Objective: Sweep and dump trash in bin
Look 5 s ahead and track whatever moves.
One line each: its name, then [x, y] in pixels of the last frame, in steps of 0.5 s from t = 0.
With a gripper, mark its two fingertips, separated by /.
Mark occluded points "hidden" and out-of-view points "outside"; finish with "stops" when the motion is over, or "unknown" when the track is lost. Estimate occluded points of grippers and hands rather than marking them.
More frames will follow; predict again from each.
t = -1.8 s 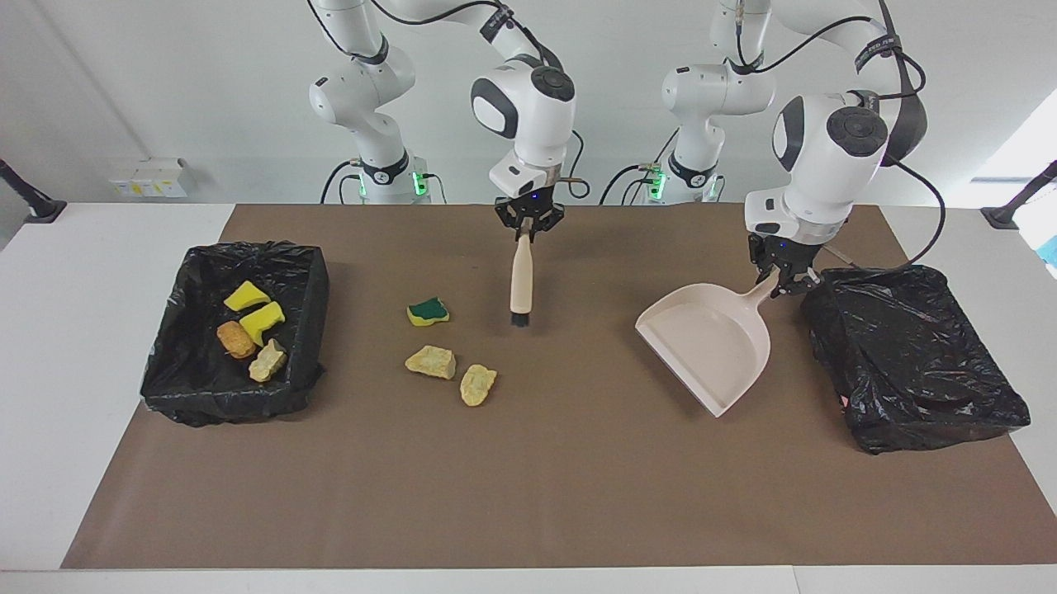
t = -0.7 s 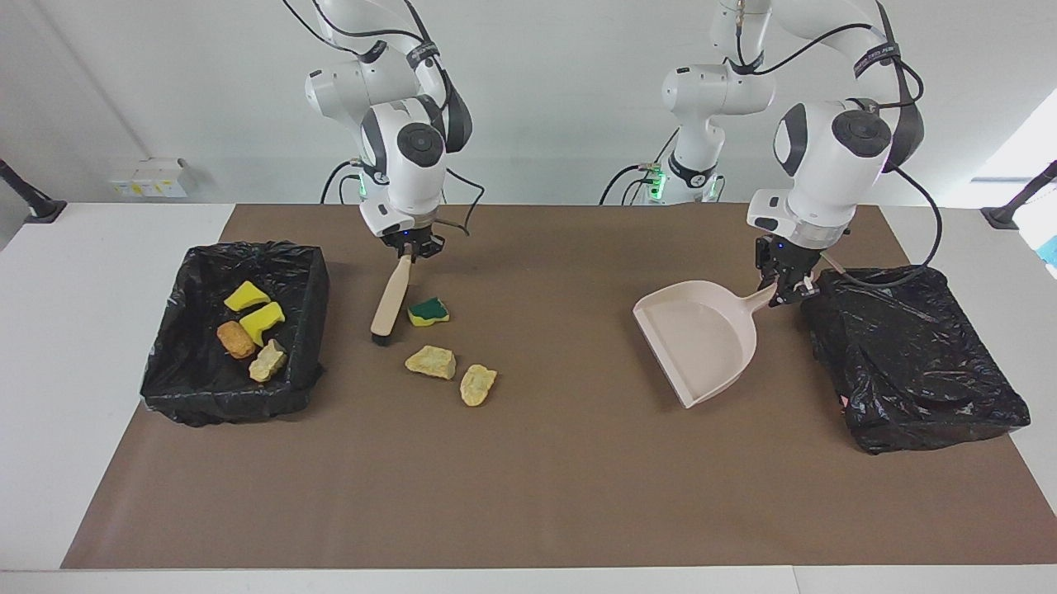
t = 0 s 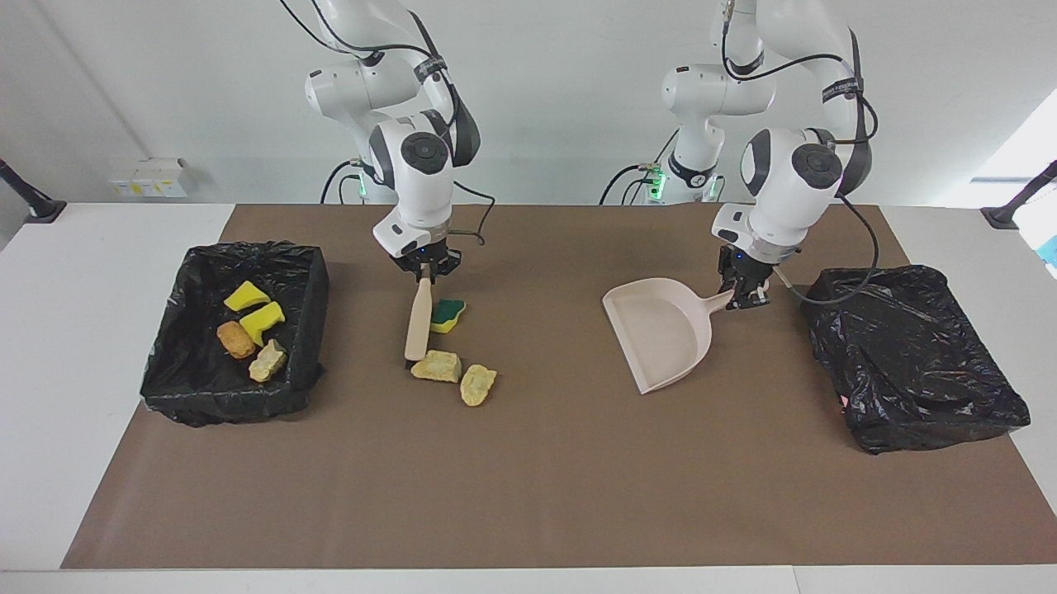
wooden-handled brush: [420, 318] [464, 333] [510, 320] [557, 307] [515, 321] [512, 352] [521, 372] [574, 338] [589, 314] [573, 294] [559, 270]
pale pink dustpan: [661, 330] [598, 319] [598, 319] [598, 320] [606, 334] [611, 336] [614, 338] [614, 338] [615, 335] [623, 336] [718, 342]
green and yellow sponge: [444, 315] [479, 320] [518, 306] [557, 291] [538, 327] [542, 330] [545, 332] [558, 327] [577, 312] [598, 304] [678, 317]
bread piece with striped crust: [436, 366] [485, 374] [532, 371] [578, 366] [571, 390] [571, 390] [581, 386] [630, 354] [640, 346] [647, 349] [749, 356]
pale yellow bread piece: [477, 384] [513, 394] [524, 396] [535, 398] [536, 397] [540, 396] [553, 388] [601, 348] [613, 339] [620, 340] [715, 349]
robot's left gripper: [723, 297]/[730, 309] [660, 284]/[667, 295] [648, 280]/[655, 292] [653, 283]/[660, 295] [662, 292]/[670, 303] [668, 293]/[676, 304] [665, 291]/[674, 302] [664, 291]/[674, 301] [666, 291]/[675, 302] [680, 293]/[689, 304] [766, 288]/[779, 298]
robot's right gripper: [421, 281]/[433, 282] [458, 293]/[470, 293] [506, 284]/[517, 282] [539, 267]/[550, 263] [483, 279]/[495, 276] [451, 321]/[463, 316] [487, 337]/[498, 331] [536, 310]/[546, 304] [569, 275]/[580, 268] [548, 253]/[560, 247] [542, 229]/[554, 228]

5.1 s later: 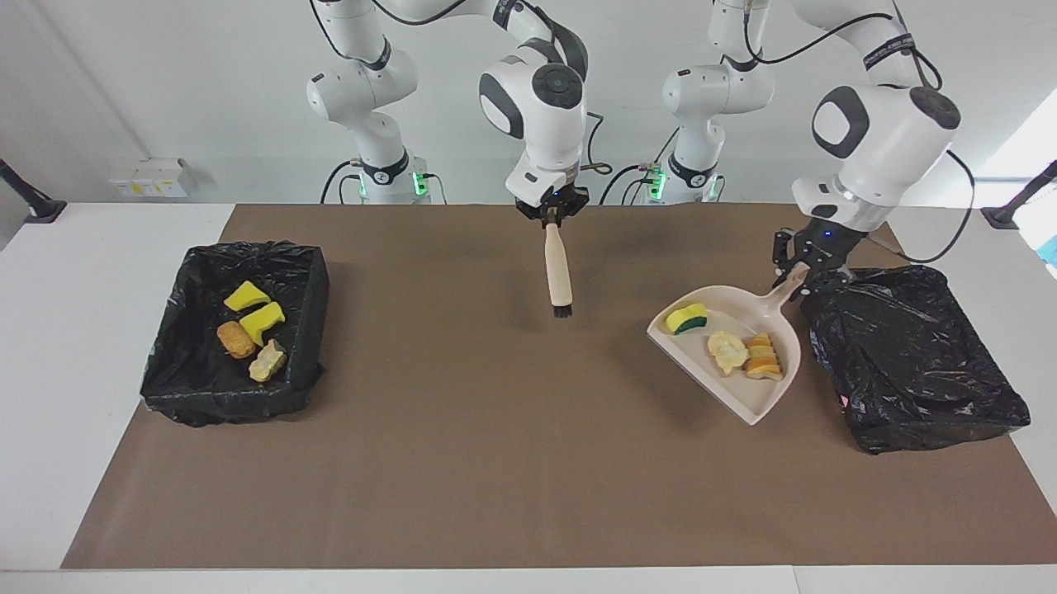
wooden-handled brush: [558, 267] [569, 252] [569, 242] stops
pale pink dustpan: [730, 343] [849, 334] [955, 324] [983, 321] [1000, 318] [1019, 313] [1002, 314] [905, 319] [752, 317] [649, 356] [585, 388]
green and yellow sponge: [687, 318] [797, 309] [898, 298] [923, 297] [922, 308] [920, 324] stops
bread piece with striped crust: [761, 356] [884, 347] [993, 336] [974, 345] [912, 344] [874, 337] [874, 337] hidden [874, 337] stops
pale yellow bread piece: [727, 350] [844, 340] [949, 327] [932, 332] [903, 359] [893, 380] stops
robot's left gripper: [778, 288]/[792, 298] [897, 278]/[914, 288] [1024, 260]/[1043, 271] outside outside outside outside [980, 233]/[1004, 241] [755, 231]/[775, 235] [612, 270]/[628, 272] [577, 322]/[592, 323]
robot's right gripper: [545, 226]/[557, 225] [565, 215]/[575, 215] [551, 211]/[579, 211] [514, 205]/[559, 202] [443, 215]/[492, 204] [348, 240]/[401, 221] [280, 252]/[339, 240] [221, 234]/[281, 235] [218, 204]/[279, 206] [234, 205]/[294, 205] [244, 218]/[303, 219]

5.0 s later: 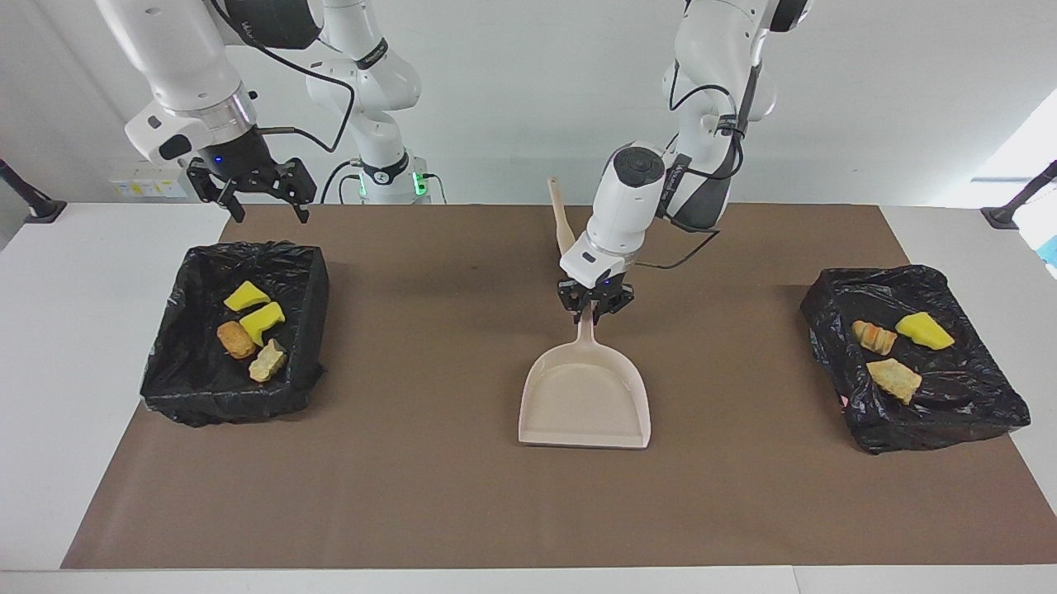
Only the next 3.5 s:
robot's left gripper: [577, 321]/[591, 323] [579, 323]/[593, 324] [571, 320]/[615, 319] [667, 293]/[716, 292] [746, 250]/[799, 251] [797, 197]/[854, 200] [796, 195]/[852, 198] [788, 196]/[843, 197]

